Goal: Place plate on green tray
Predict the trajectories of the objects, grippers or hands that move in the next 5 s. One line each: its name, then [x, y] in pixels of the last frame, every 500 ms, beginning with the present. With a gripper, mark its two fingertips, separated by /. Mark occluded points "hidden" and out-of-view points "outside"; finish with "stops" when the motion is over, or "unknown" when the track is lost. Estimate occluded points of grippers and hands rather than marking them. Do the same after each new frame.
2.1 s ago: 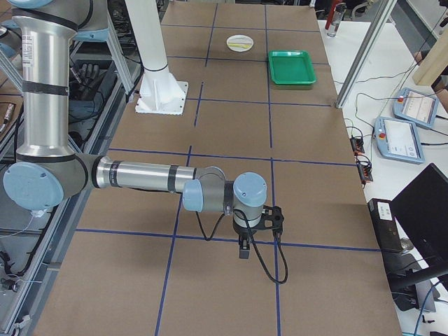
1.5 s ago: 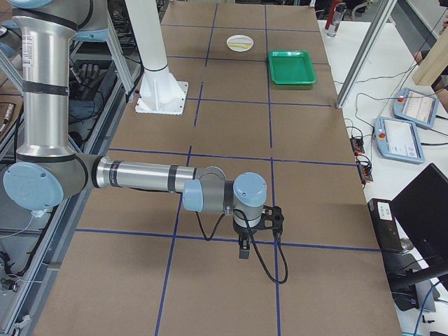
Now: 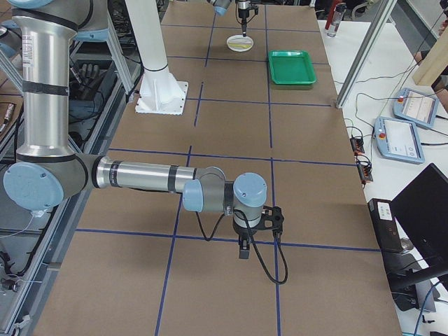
white plate with yellow utensil: [240, 43] [240, 43] [240, 43] [237, 42] [234, 38] [235, 29] [258, 36] [273, 44] [282, 52] [291, 60] [292, 64]
right gripper: [244, 37]/[244, 34] [243, 38]/[243, 35] [243, 39]/[243, 37] [240, 37]/[240, 36] [237, 32]/[237, 31] [238, 24]/[238, 23] [258, 31]/[258, 29] [271, 38]/[271, 37] [278, 46]/[278, 44] [285, 54]/[284, 52] [286, 56]/[284, 54]

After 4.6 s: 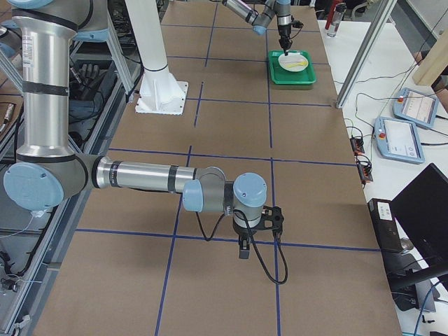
right gripper: [286, 55]/[286, 54] [286, 56]/[284, 54] [285, 56]/[282, 54] [285, 54]/[280, 52] [283, 45]/[279, 43] [282, 31]/[279, 29] [281, 23]/[279, 21] outside outside outside outside

